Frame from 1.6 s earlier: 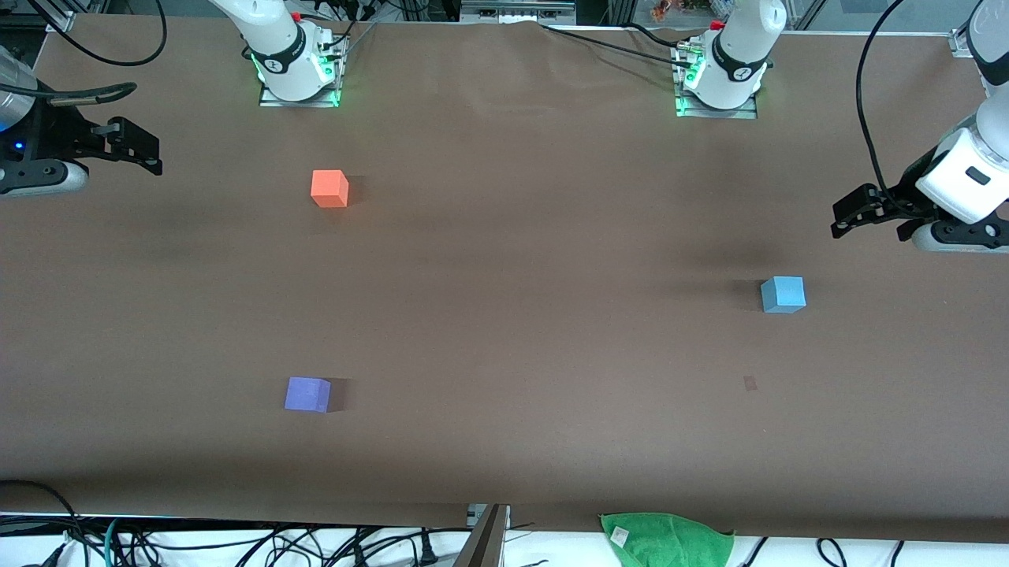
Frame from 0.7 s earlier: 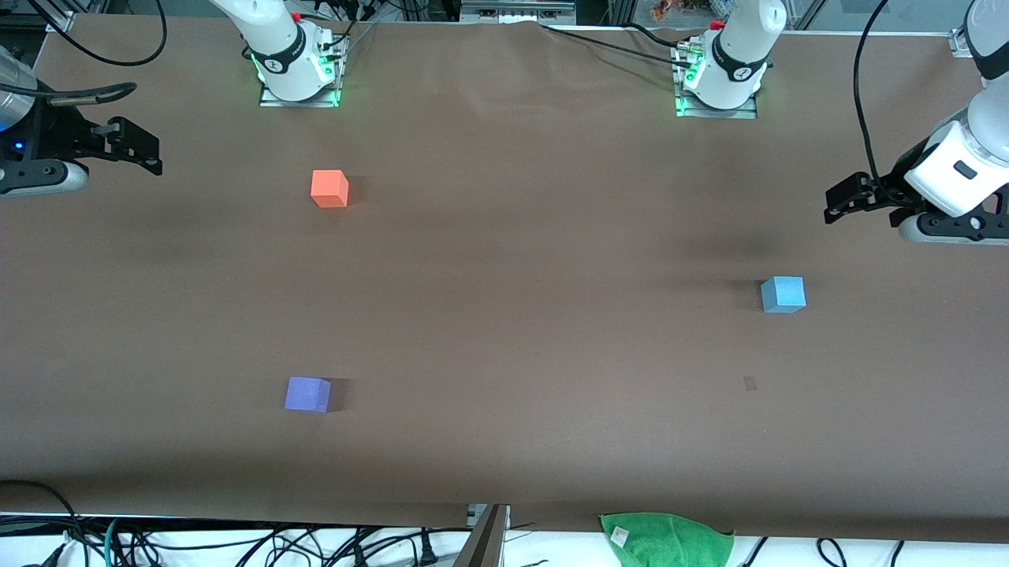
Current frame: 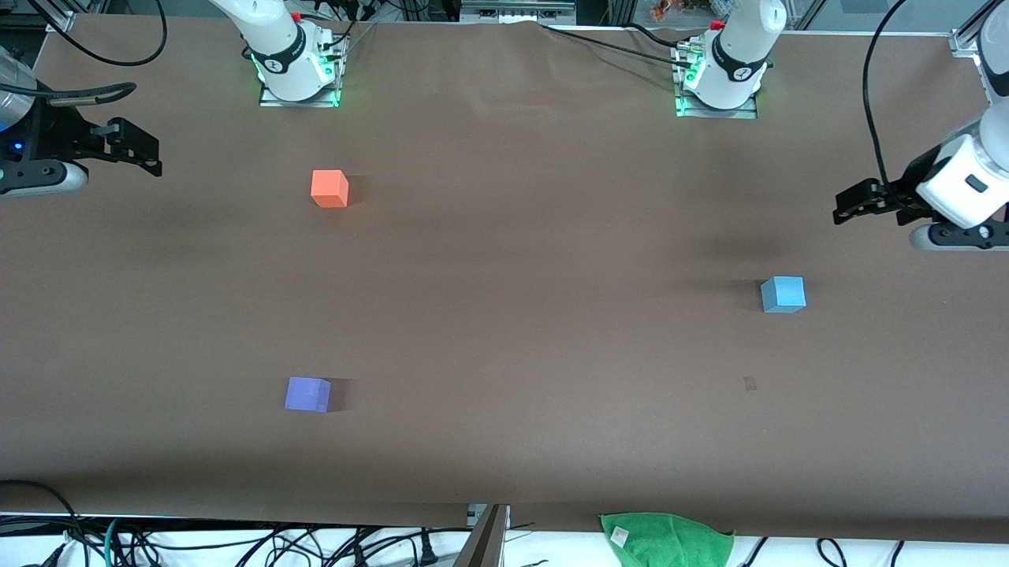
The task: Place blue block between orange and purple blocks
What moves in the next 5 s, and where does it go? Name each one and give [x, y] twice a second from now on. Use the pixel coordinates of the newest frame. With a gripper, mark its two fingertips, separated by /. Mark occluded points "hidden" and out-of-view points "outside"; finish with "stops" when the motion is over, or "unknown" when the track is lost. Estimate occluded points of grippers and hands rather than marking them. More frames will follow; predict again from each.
light blue block: [784, 294] [784, 294] [784, 294] [784, 294] [784, 298] [733, 286] [661, 268] hidden hidden hidden [495, 268]
robot's left gripper: [837, 218]/[896, 219] [852, 238]/[906, 237] [805, 287]/[852, 288] [772, 291]/[815, 293] [769, 294]/[795, 296] [763, 292]/[789, 296] [646, 256]/[674, 263] [499, 259]/[523, 263] [479, 264]/[510, 268] [503, 254]/[550, 255] [631, 233]/[692, 228]
robot's right gripper: [89, 177]/[156, 171] [90, 178]/[157, 172] [90, 179]/[157, 173] [90, 179]/[157, 173] [91, 179]/[158, 172] [92, 179]/[158, 173] [92, 179]/[158, 173] [91, 179]/[158, 173] [92, 180]/[159, 173] [96, 184]/[162, 177] [141, 214]/[201, 206]

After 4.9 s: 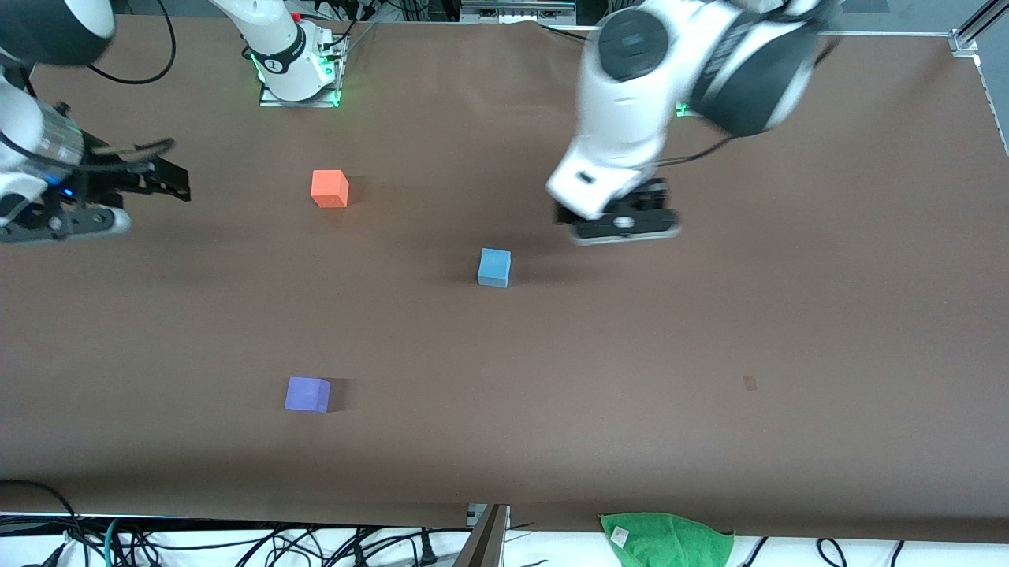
light blue block: [495, 268] [495, 268] [495, 268] [495, 268] [495, 268] [495, 268] [495, 268] [495, 268] [495, 268] [427, 286] [352, 302]
robot's left gripper: [578, 229]/[635, 224] [748, 245]/[813, 239] [827, 211]/[890, 212] [834, 201]/[897, 200] [825, 193]/[886, 193] [823, 182]/[883, 181] [804, 188]/[863, 189] stops
robot's right gripper: [123, 203]/[185, 196] [239, 246]/[295, 235] [387, 260]/[436, 261] [463, 261]/[507, 264] [474, 266]/[516, 269] [470, 267]/[511, 271] [469, 267]/[510, 271] [473, 265]/[512, 268] [482, 268]/[506, 270] [428, 276]/[455, 279] [324, 296]/[352, 296]

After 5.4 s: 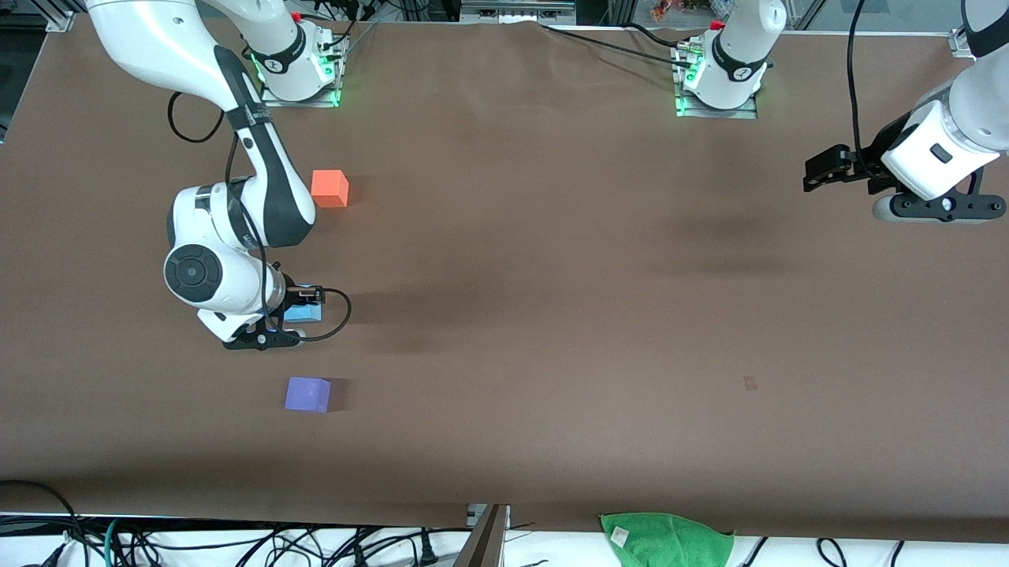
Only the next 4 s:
light blue block: [303, 304] [312, 295] [316, 291] stops
robot's right gripper: [286, 302]/[313, 301] [297, 293]/[322, 292] [303, 289]/[327, 288] [297, 290]/[333, 288] [245, 283]/[293, 275] [178, 257]/[234, 247] [141, 207]/[203, 198] [108, 189]/[170, 181] [81, 166]/[146, 160]

